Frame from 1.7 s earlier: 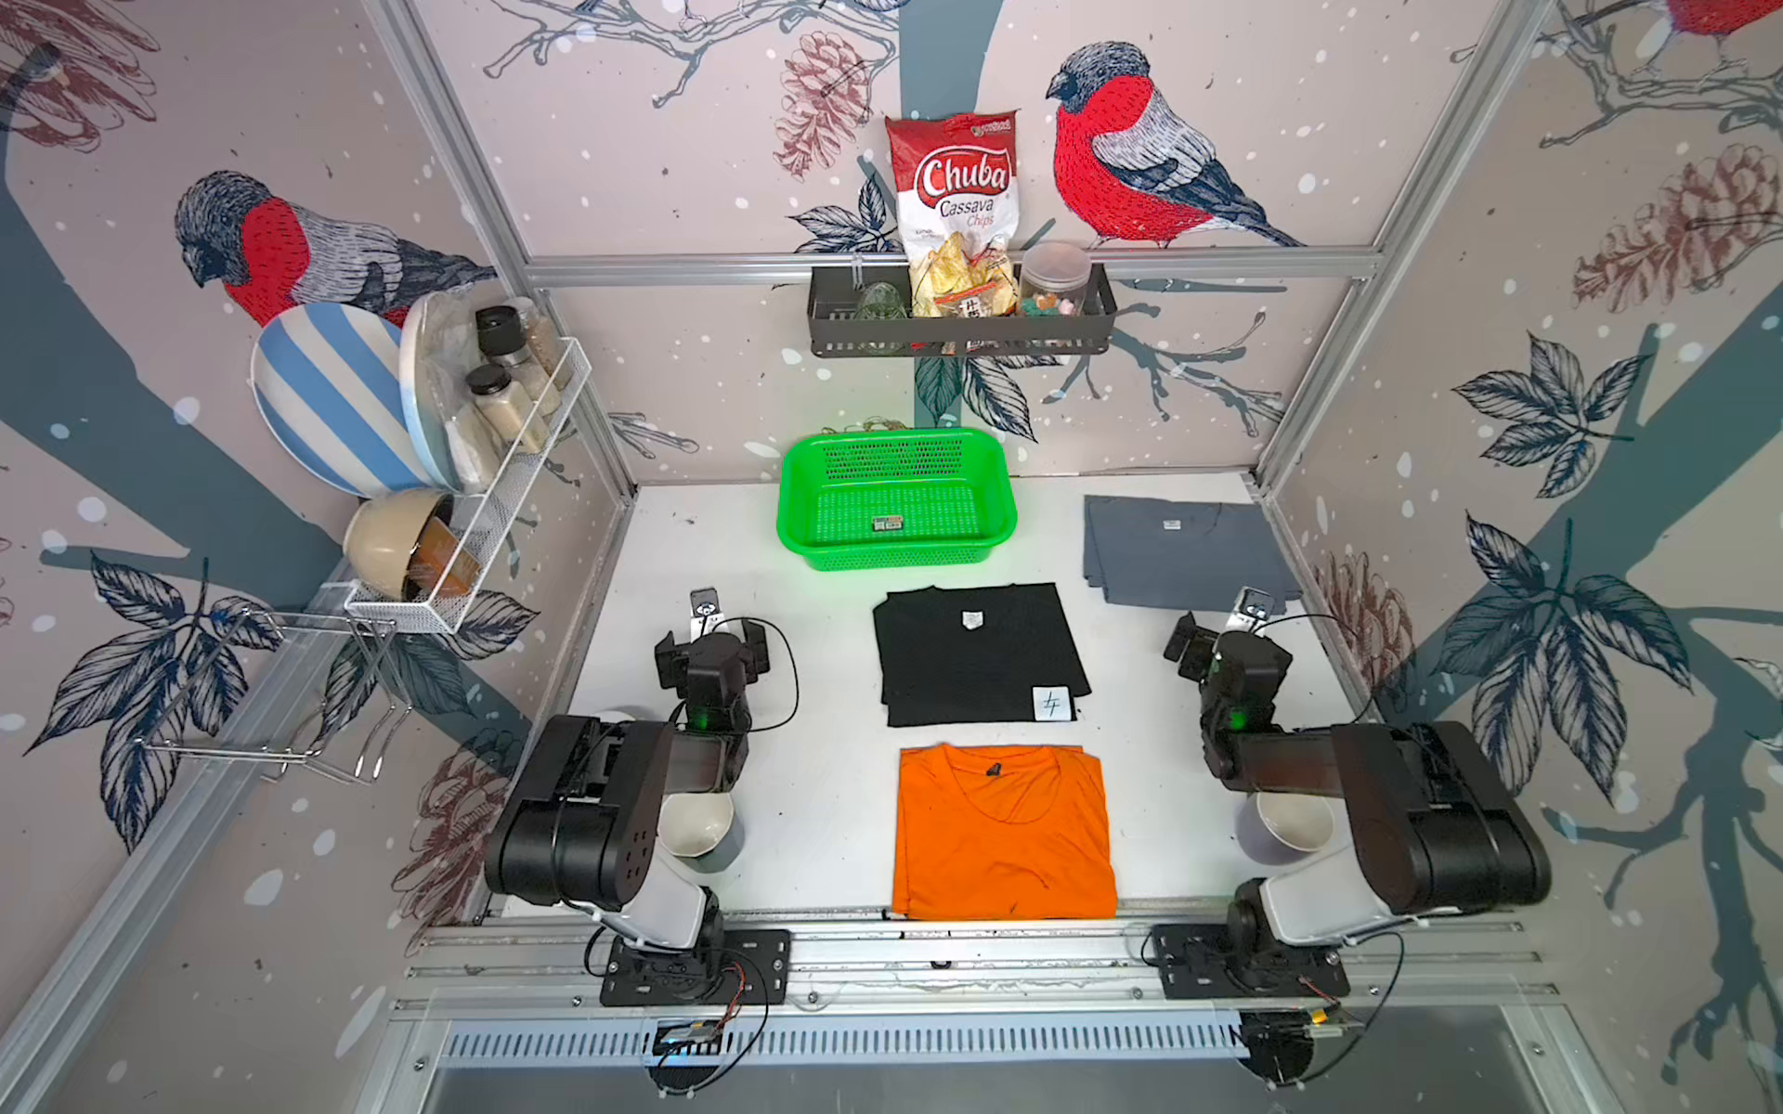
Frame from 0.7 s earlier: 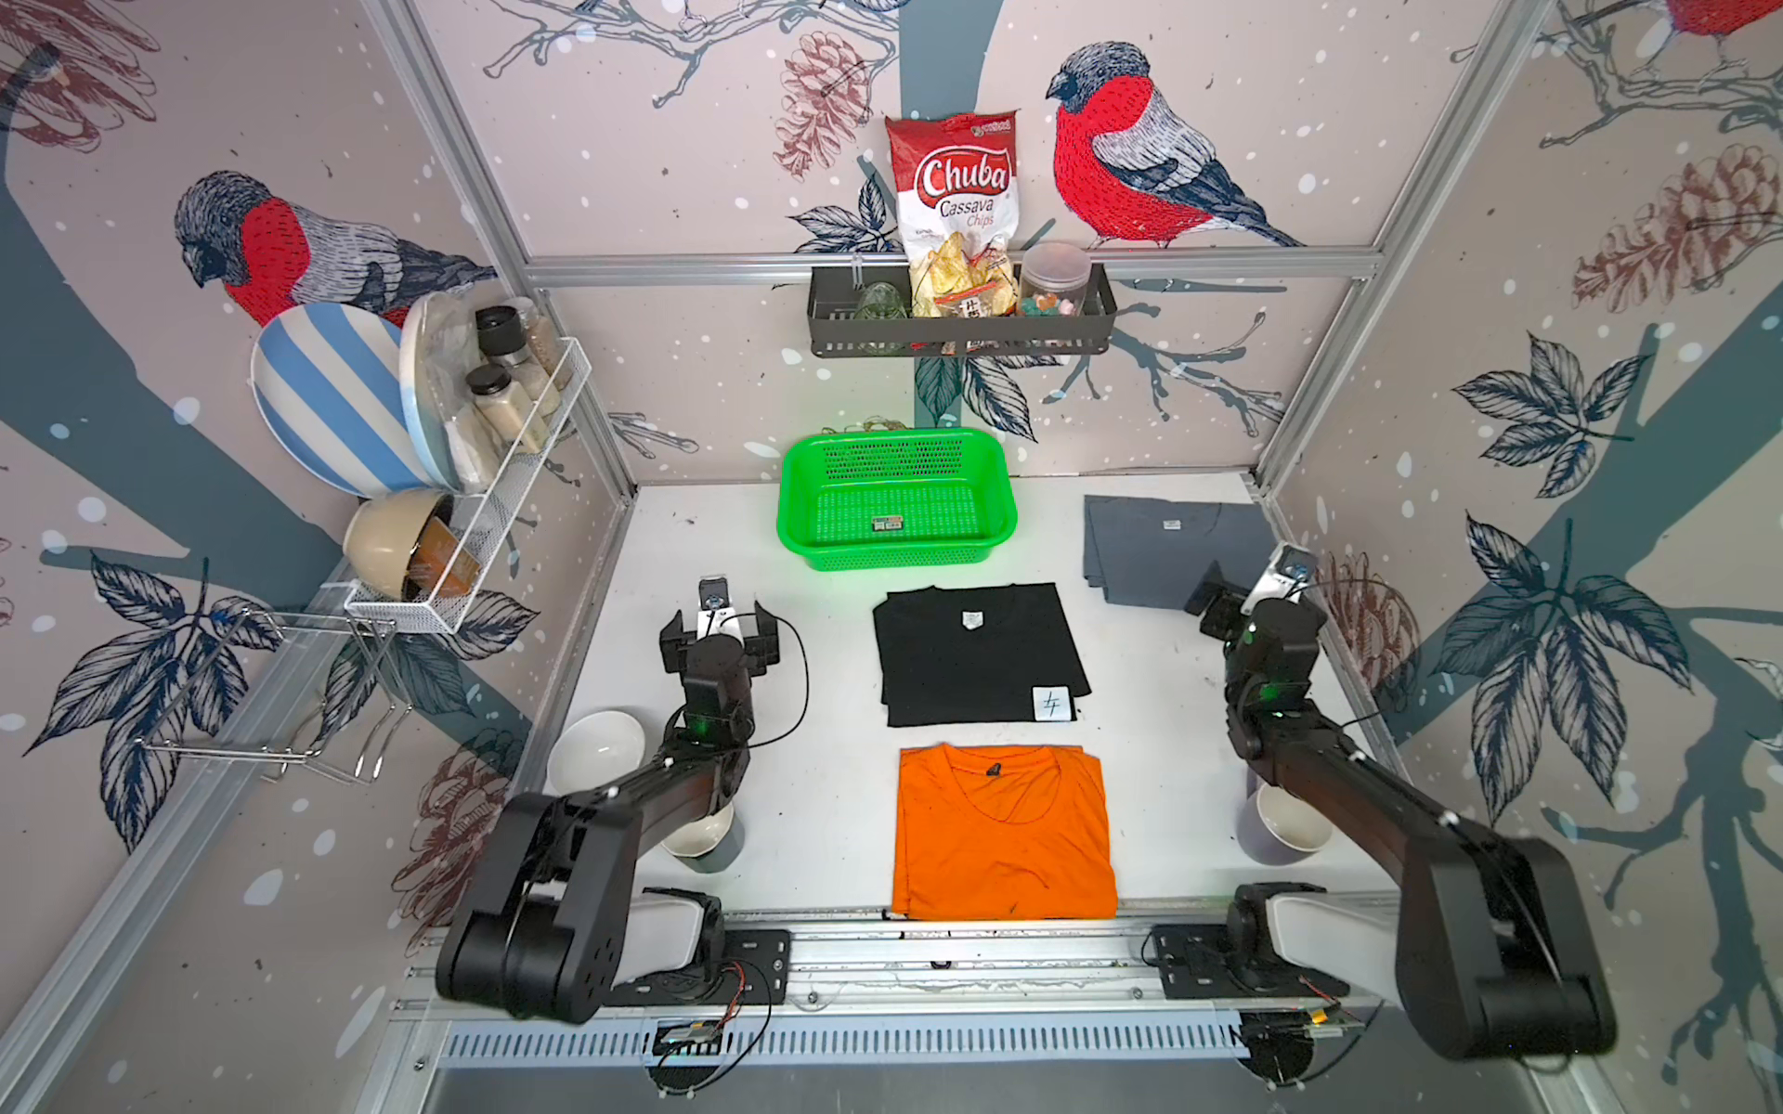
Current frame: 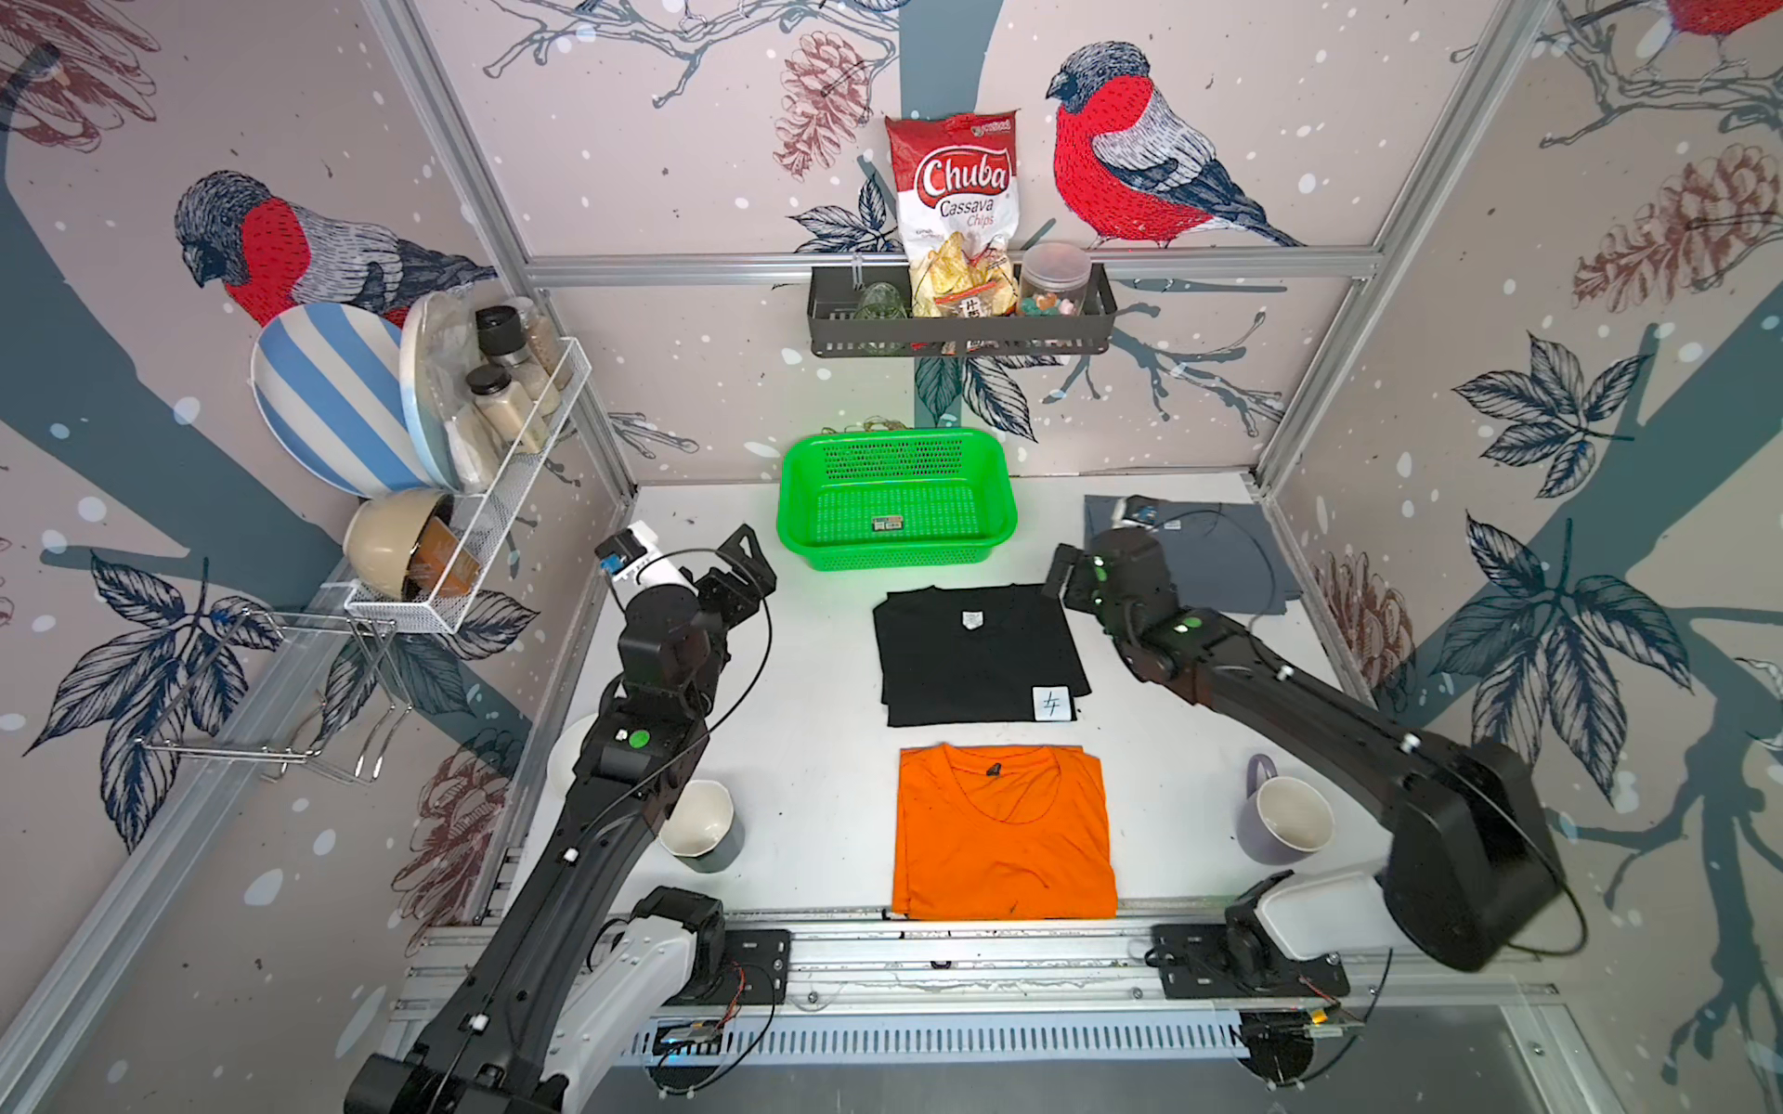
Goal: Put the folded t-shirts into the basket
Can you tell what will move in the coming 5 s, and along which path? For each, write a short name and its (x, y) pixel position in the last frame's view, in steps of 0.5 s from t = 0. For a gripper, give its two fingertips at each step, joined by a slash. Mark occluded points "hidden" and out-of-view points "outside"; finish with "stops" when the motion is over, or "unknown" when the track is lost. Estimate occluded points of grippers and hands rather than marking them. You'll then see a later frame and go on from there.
orange t-shirt: (1003, 833) (1003, 833) (1003, 833) (1003, 833) (1003, 833) (1003, 833) (1003, 833) (1008, 841) (990, 830) (972, 819) (947, 824)
robot's left gripper: (687, 569)/(745, 528) (807, 567)/(880, 576) (789, 594)/(861, 609) (769, 601)/(842, 604) (790, 638)/(857, 626) (869, 715)/(927, 707) (903, 769)/(942, 767) (911, 786)/(923, 785) (896, 771)/(900, 770) (894, 762)/(898, 764) (881, 784)/(882, 789)
robot's right gripper: (1059, 552)/(1128, 569) (1009, 504)/(1068, 519) (992, 506)/(1025, 516) (966, 531)/(990, 532) (1014, 529)/(1050, 534) (1022, 694)/(1085, 704) (1051, 719)/(1118, 730) (1086, 745)/(1147, 776) (1051, 754)/(1107, 773) (1021, 713)/(1073, 669) (1010, 758)/(1046, 704)

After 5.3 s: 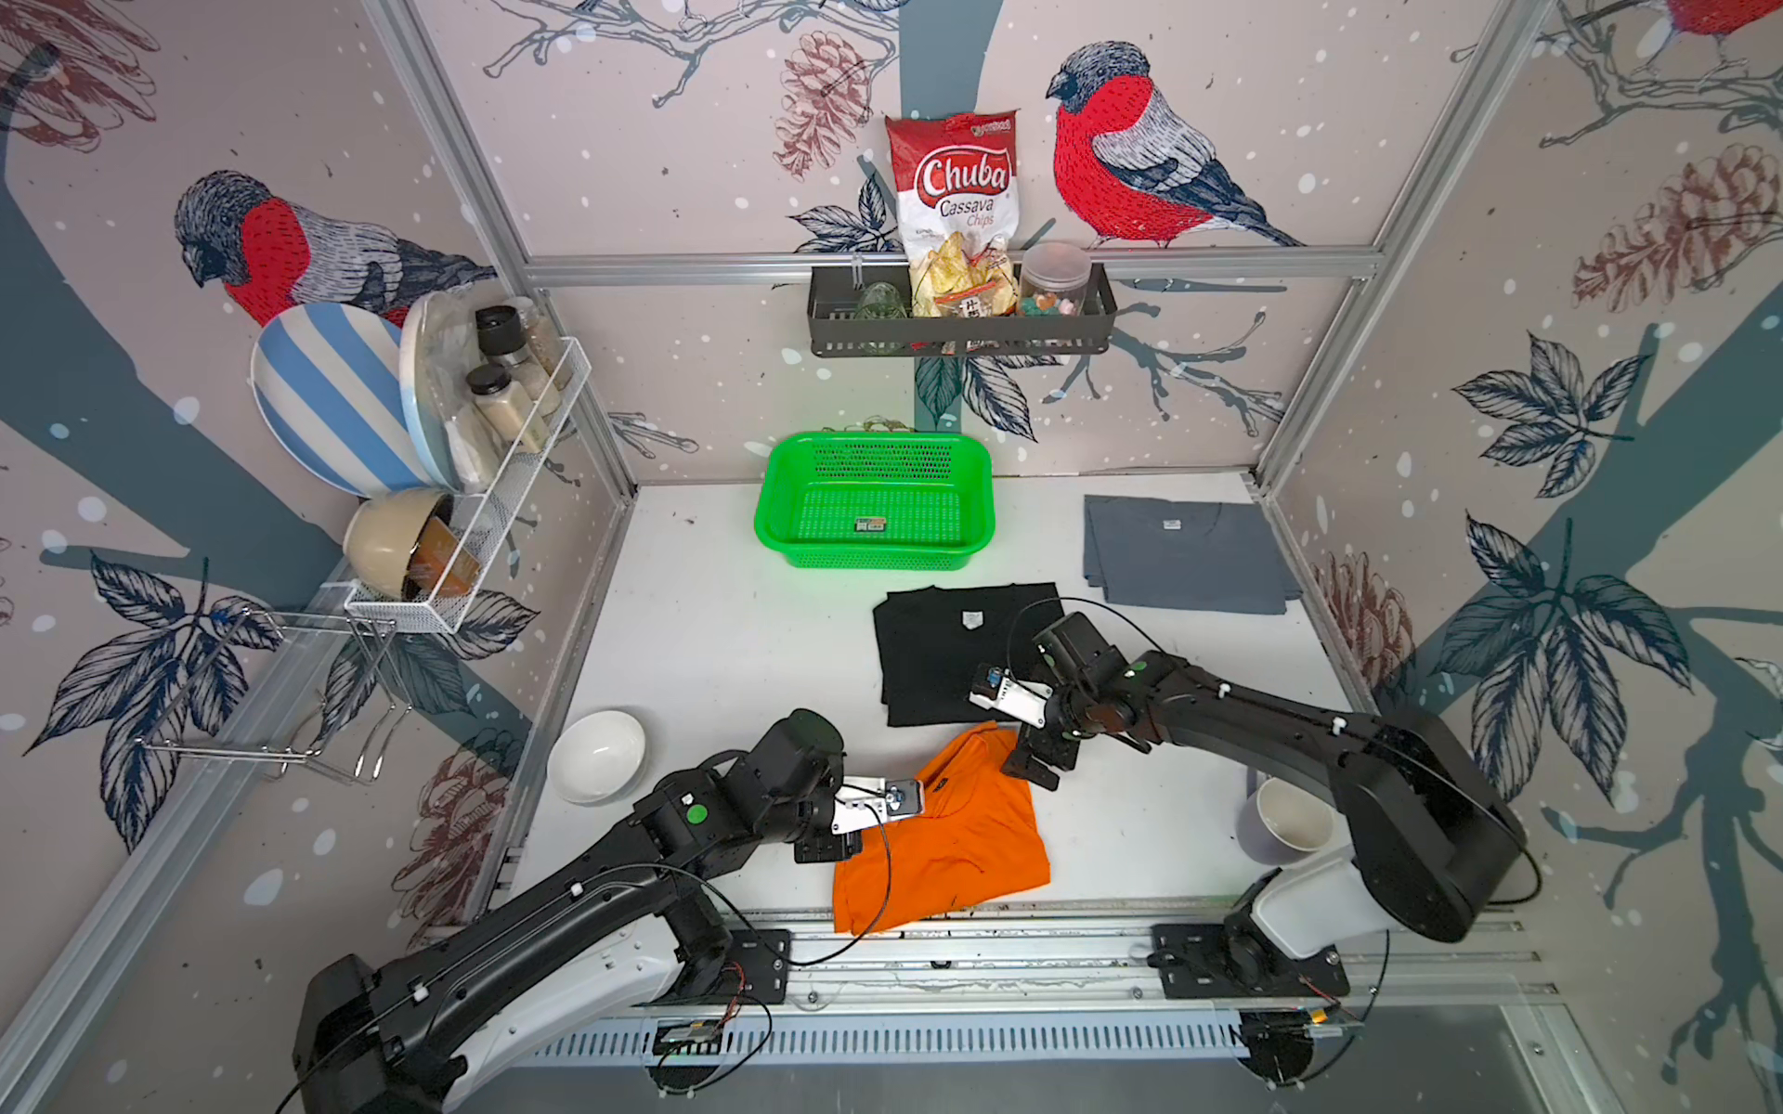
orange t-shirt: (947, 833) (939, 841) (931, 838) (922, 821) (922, 766) (922, 660) (914, 541) (900, 482) (897, 519) (907, 554) (911, 591)
robot's left gripper: (877, 800)/(877, 806) (875, 806)/(875, 811) (866, 800)/(867, 806) (858, 758)/(859, 763) (842, 721)/(845, 726) (851, 611)/(855, 616) (827, 513)/(831, 516) (835, 452)/(840, 453) (849, 500)/(853, 502) (851, 559)/(854, 561) (856, 601)/(859, 604)
robot's right gripper: (1006, 770)/(1024, 705) (976, 758)/(975, 695) (975, 776)/(966, 739) (989, 773)/(983, 757) (984, 763)/(983, 760) (978, 619)/(979, 616) (973, 500)/(975, 498) (951, 445)/(953, 443) (940, 511)/(942, 509) (945, 577)/(946, 574) (966, 621)/(966, 619)

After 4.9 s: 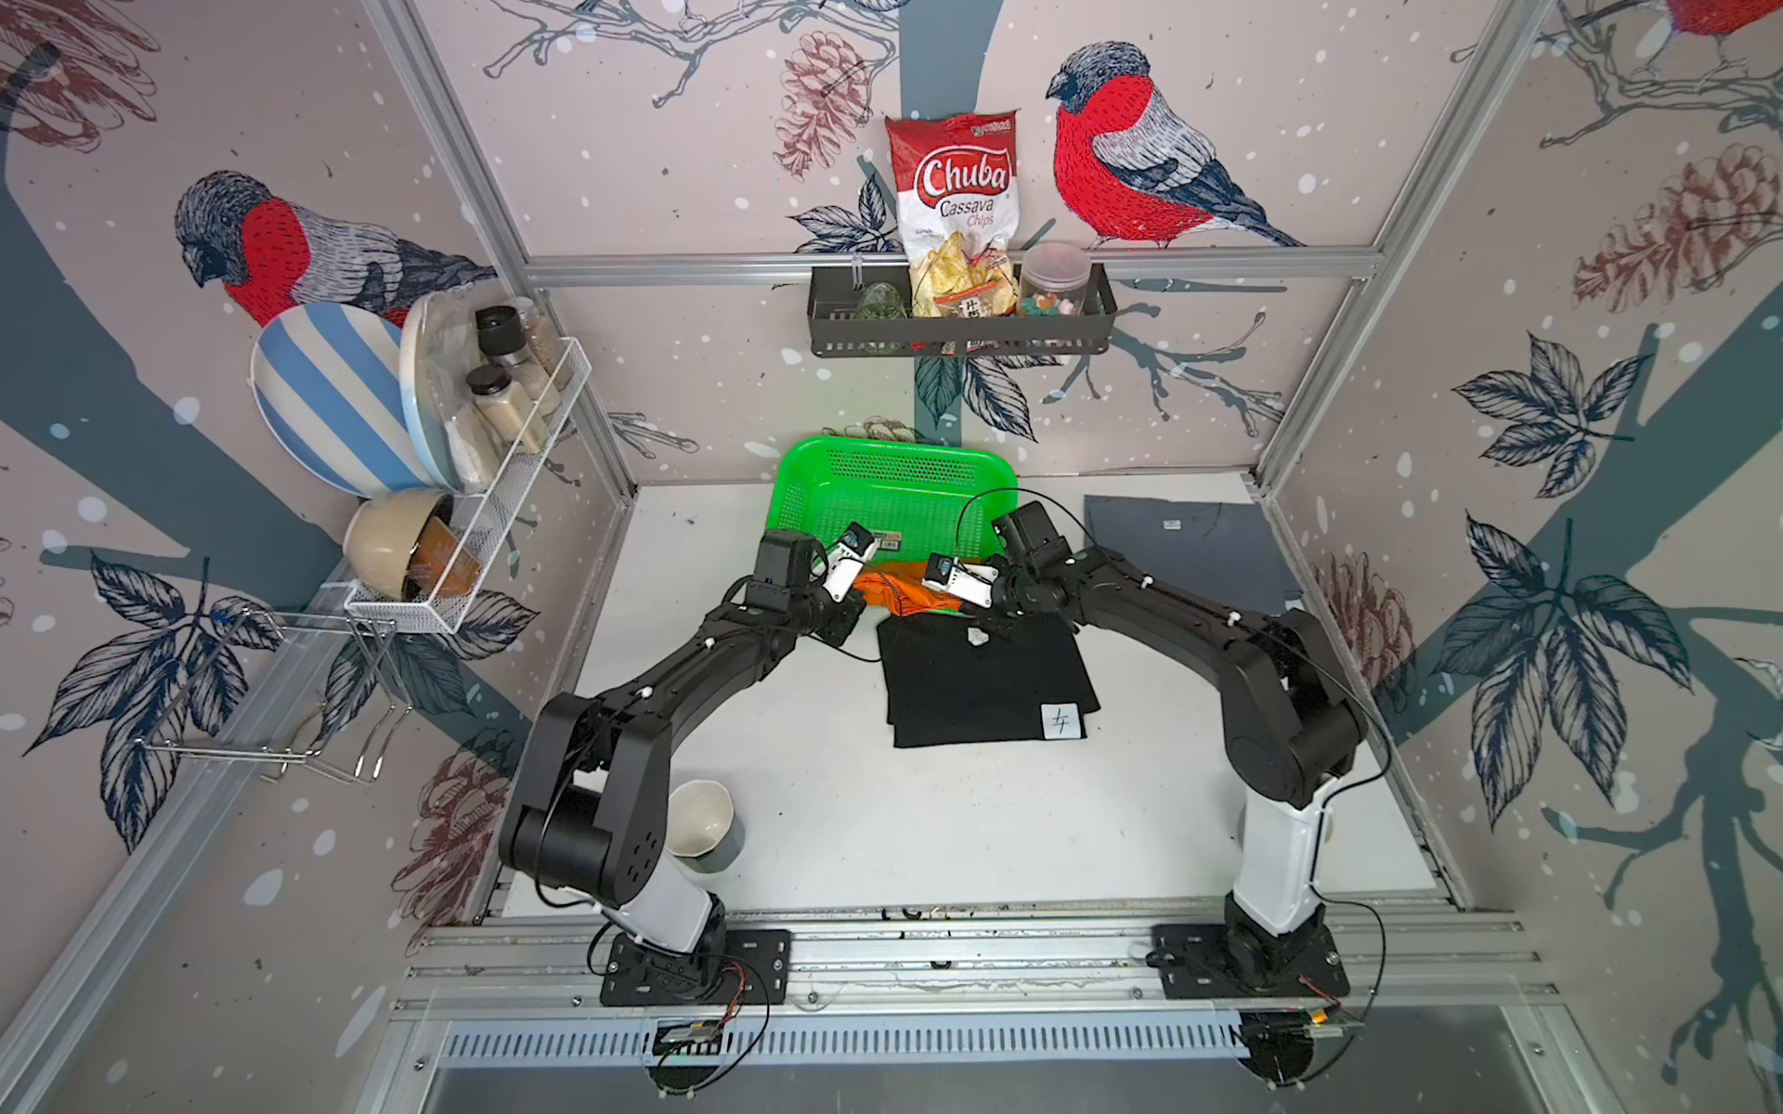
green plastic basket: (891, 507) (876, 546) (861, 586) stops
orange t-shirt: (914, 588) (898, 604) (881, 620) (881, 637) (876, 637) (866, 625) (860, 614) (854, 604) stops
black t-shirt: (986, 677) (991, 695) (996, 714) stops
robot's left gripper: (857, 592)/(860, 595) (835, 659)/(838, 661) (793, 613)/(797, 615) (814, 624)/(818, 625) (780, 610)/(784, 609) (777, 591)/(781, 590) (778, 604)/(782, 603) (779, 596)/(783, 595) (728, 582)/(791, 572) (690, 550)/(760, 540) (829, 574)/(892, 587)
robot's right gripper: (962, 610)/(963, 607) (952, 643)/(953, 641) (942, 601)/(942, 598) (962, 586)/(962, 583) (923, 554)/(923, 552) (899, 552)/(900, 550) (887, 547)/(888, 545) (886, 550)/(889, 536) (891, 506)/(916, 472) (998, 484)/(1068, 478) (1007, 638)/(1056, 638)

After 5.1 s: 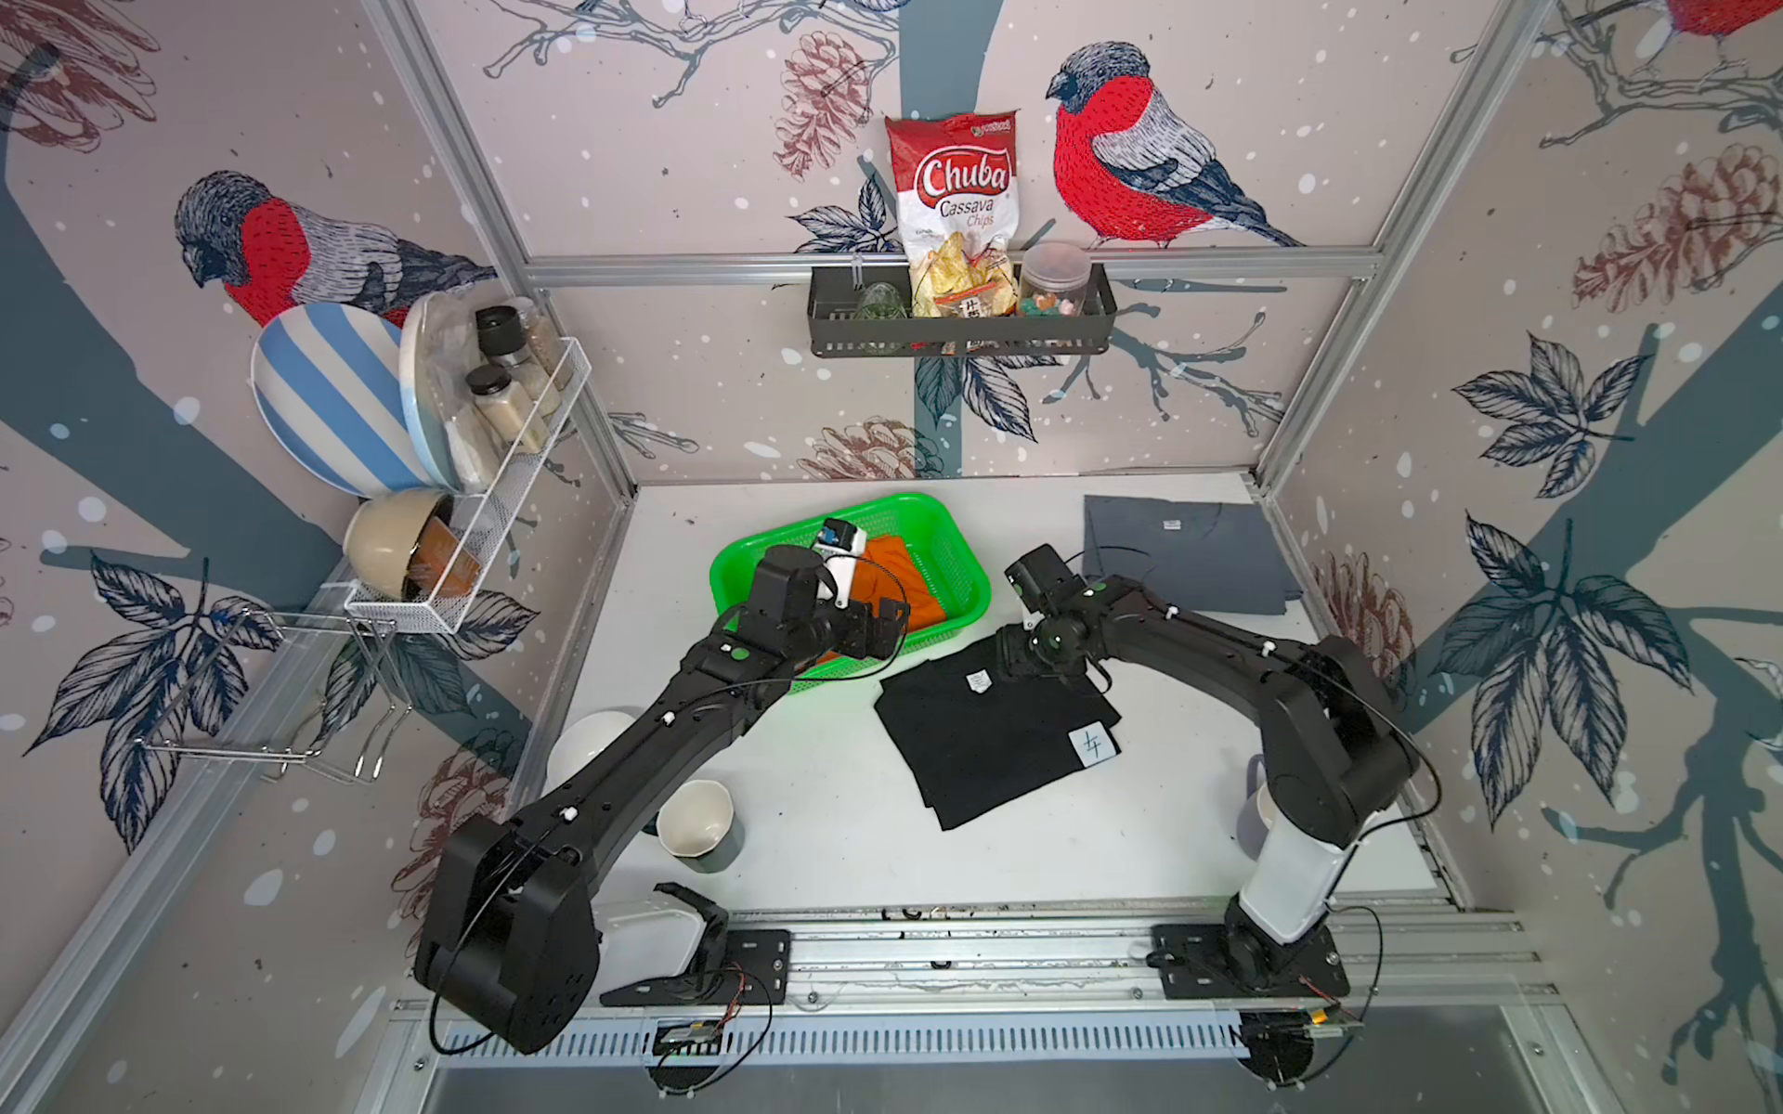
black t-shirt: (997, 721) (1014, 738) (1078, 783) (1078, 783) (1078, 783) (1078, 783) (1048, 745) (1017, 707) (948, 666) (882, 628) (878, 627)
robot's left gripper: (846, 592)/(908, 608) (900, 643)/(946, 687) (950, 654)/(980, 705) (997, 654)/(1010, 712) (1005, 672)/(1007, 723) (1007, 700)/(1008, 723) (997, 703)/(998, 706) (947, 674)/(948, 678) (826, 614)/(829, 617) (797, 597)/(800, 600) (788, 588)/(790, 591)
robot's right gripper: (1000, 665)/(1041, 665) (1023, 735)/(1060, 740) (1121, 684)/(1176, 715) (1145, 683)/(1194, 735) (1125, 692)/(1168, 738) (1125, 702)/(1146, 726) (1131, 706)/(1136, 711) (1073, 606)/(1077, 610) (964, 532)/(968, 536) (918, 525)/(921, 527) (905, 536)/(908, 539)

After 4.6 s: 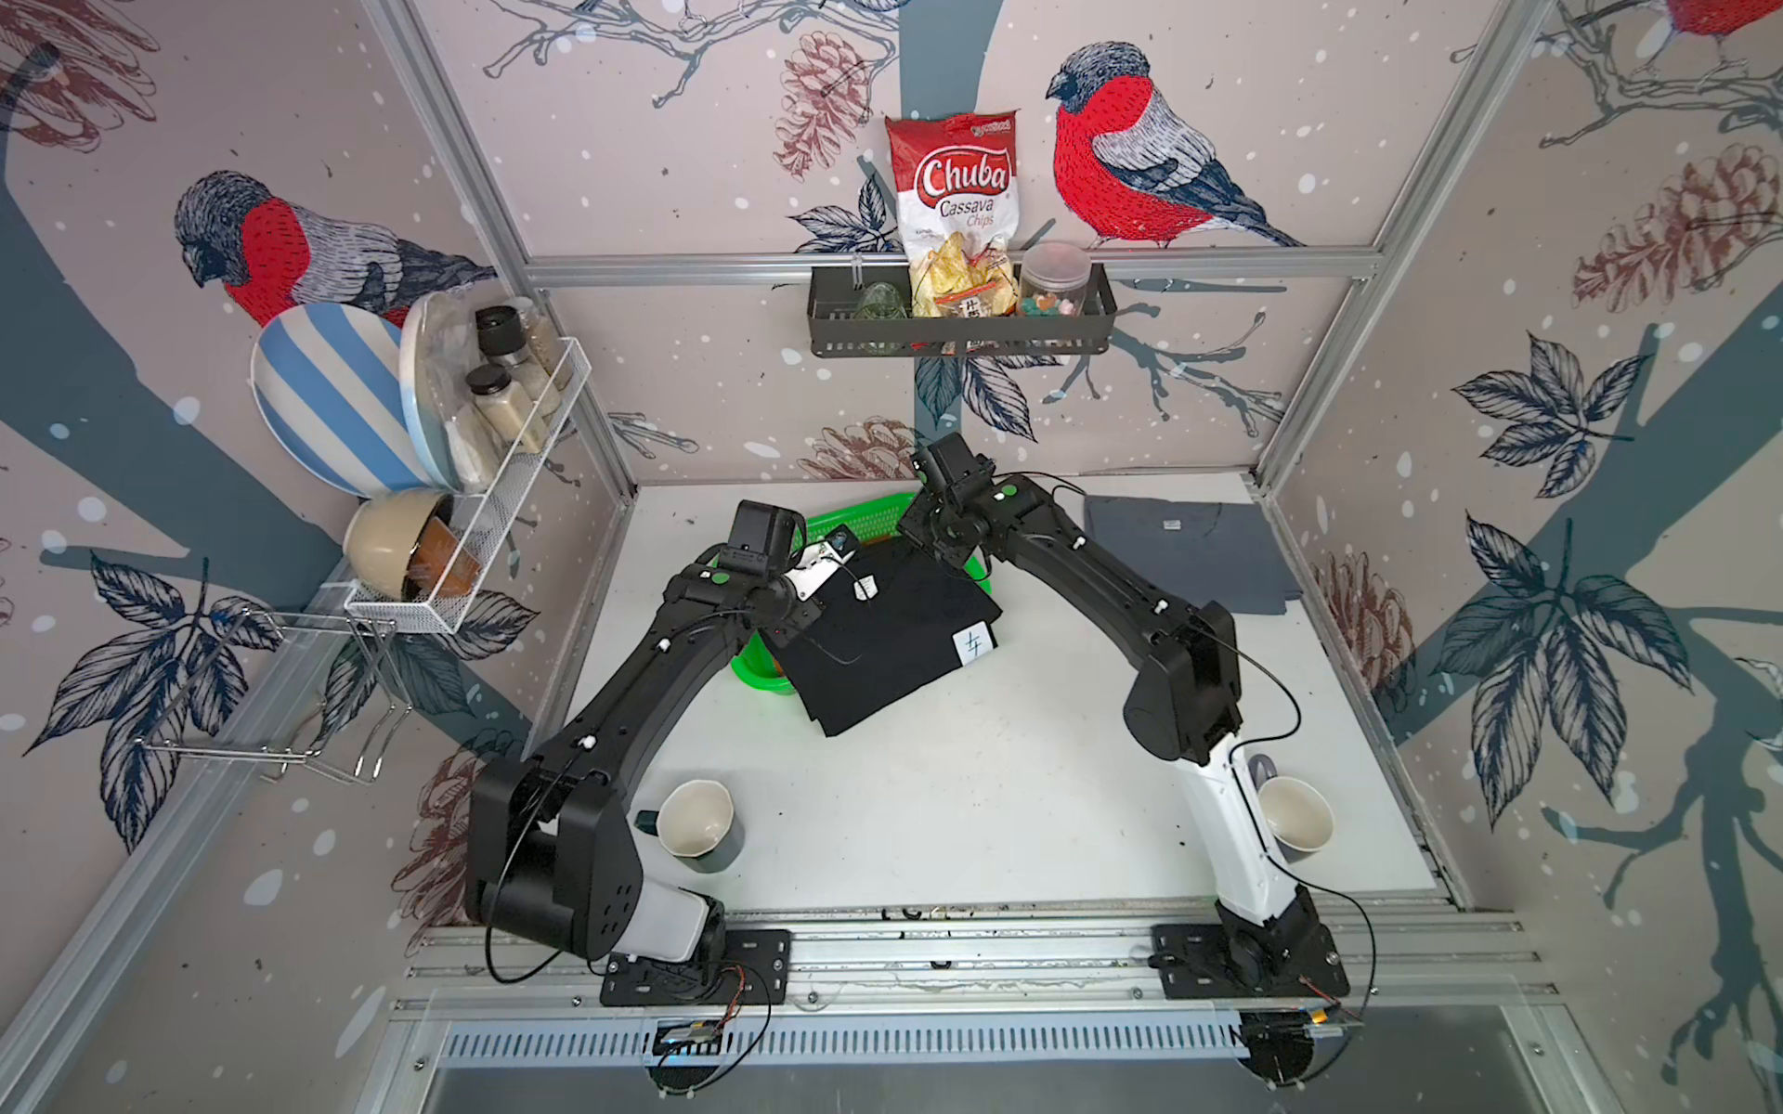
green plastic basket: (852, 593) (850, 583) (847, 574) (874, 594) (922, 629) (917, 618) (911, 607) stops
orange t-shirt: hidden hidden (844, 582) (868, 605) (914, 641) (908, 629) (903, 618) stops
black t-shirt: (880, 632) (878, 625) (875, 618) (922, 641) (969, 654) (936, 666) (944, 643) (938, 636) (932, 628) (923, 622) (912, 617)
robot's left gripper: (794, 594)/(796, 597) (786, 584)/(788, 586) (794, 589)/(796, 592) (869, 652)/(871, 655) (891, 641)/(893, 644) (844, 629)/(847, 631) (853, 630)/(855, 633) (839, 642)/(841, 644) (839, 600)/(842, 602) stops
robot's right gripper: (915, 530)/(919, 533) (905, 535)/(908, 538) (911, 544)/(913, 547) (971, 570)/(974, 573) (972, 545)/(975, 548) (955, 567)/(958, 570) (964, 551)/(967, 553) (954, 566)/(956, 568) (958, 544)/(961, 547) (949, 530)/(951, 532) (943, 531)/(945, 534)

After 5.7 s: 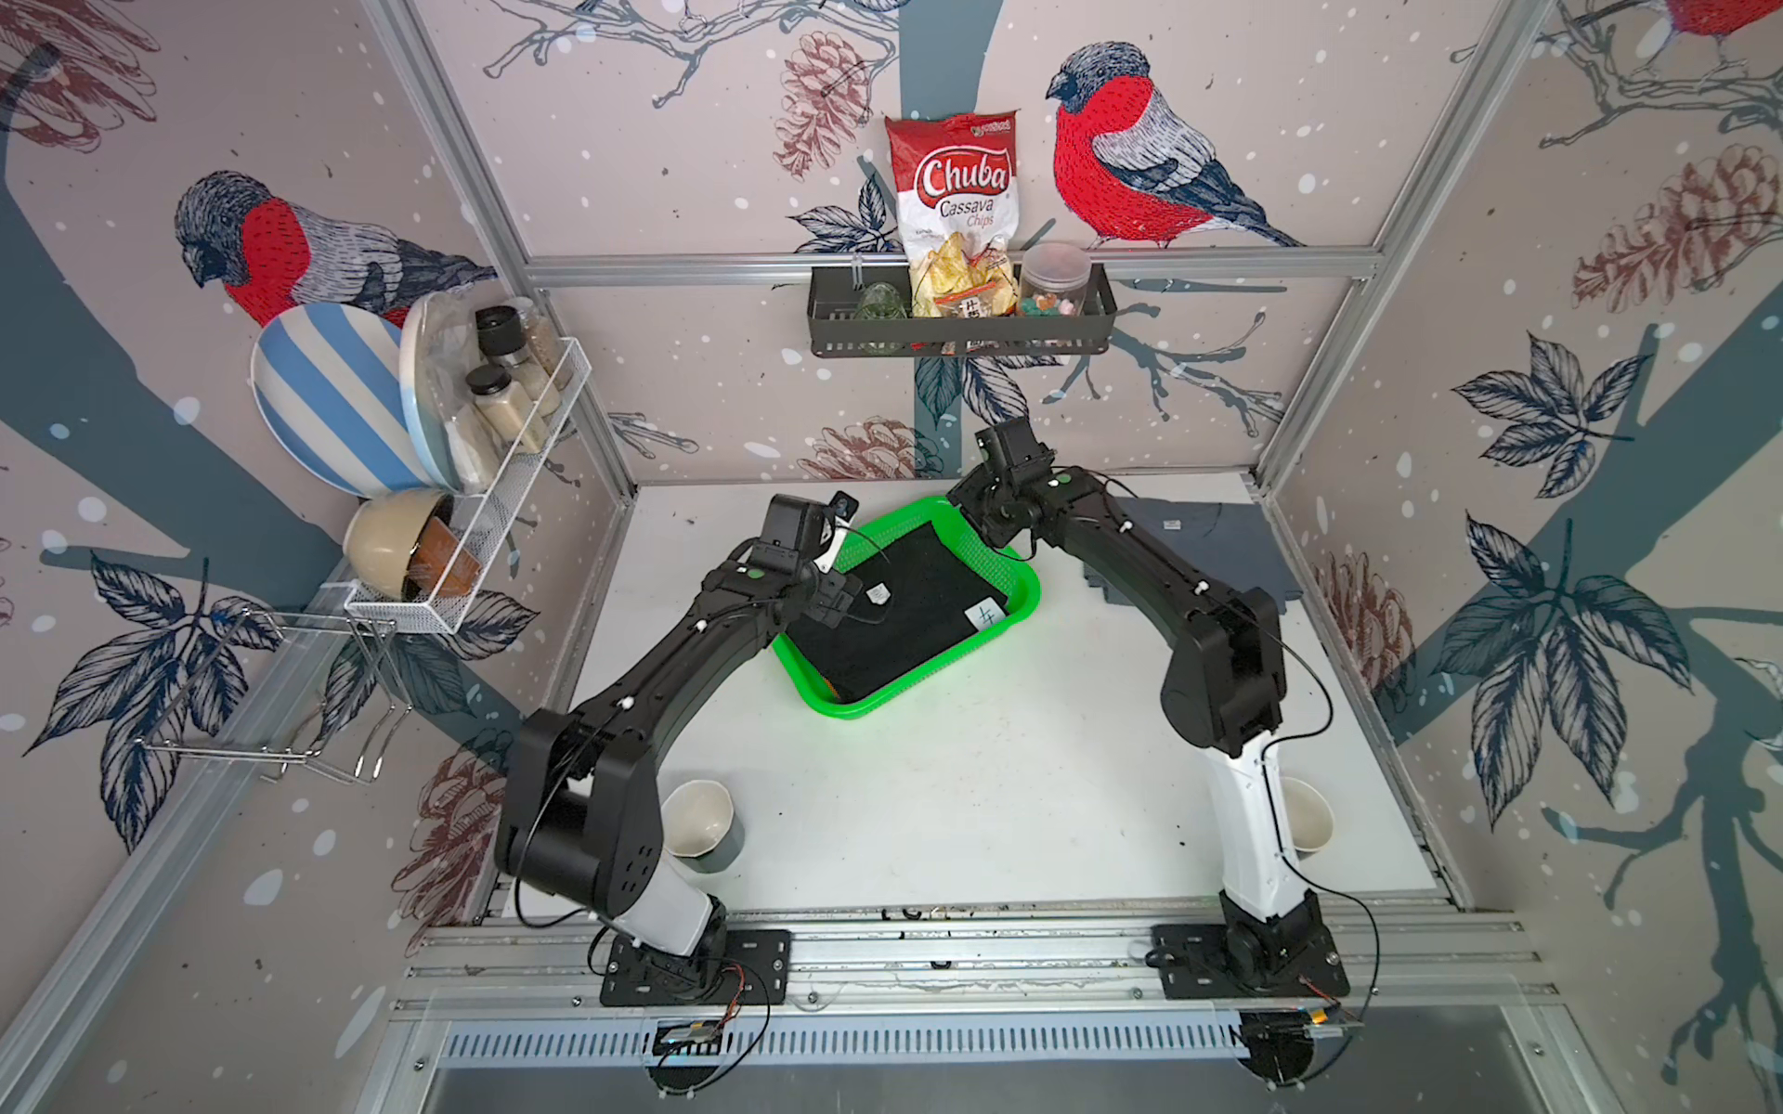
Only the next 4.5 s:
grey t-shirt: (1187, 554) (1187, 554) (1185, 556) (1156, 589) (1156, 653) (1156, 718) (1156, 744) stops
robot's left gripper: (784, 550)/(841, 585) (794, 558)/(862, 568) (869, 592)/(935, 623) (891, 596)/(956, 628) (935, 607)/(996, 643) (966, 623)/(1019, 655) (1029, 669)/(1079, 707) (1034, 696)/(1082, 736) (1046, 707)/(1089, 746) (1038, 713)/(1086, 755)
robot's right gripper: (953, 493)/(974, 519) (1088, 496)/(1139, 535) (1097, 526)/(1140, 562) (1073, 590)/(1115, 629) (1057, 686)/(1106, 724) (1146, 695)/(1215, 741) (1158, 612)/(1218, 657) (1117, 616)/(1173, 647) (1114, 627)/(1154, 650) (1135, 634)/(1142, 638)

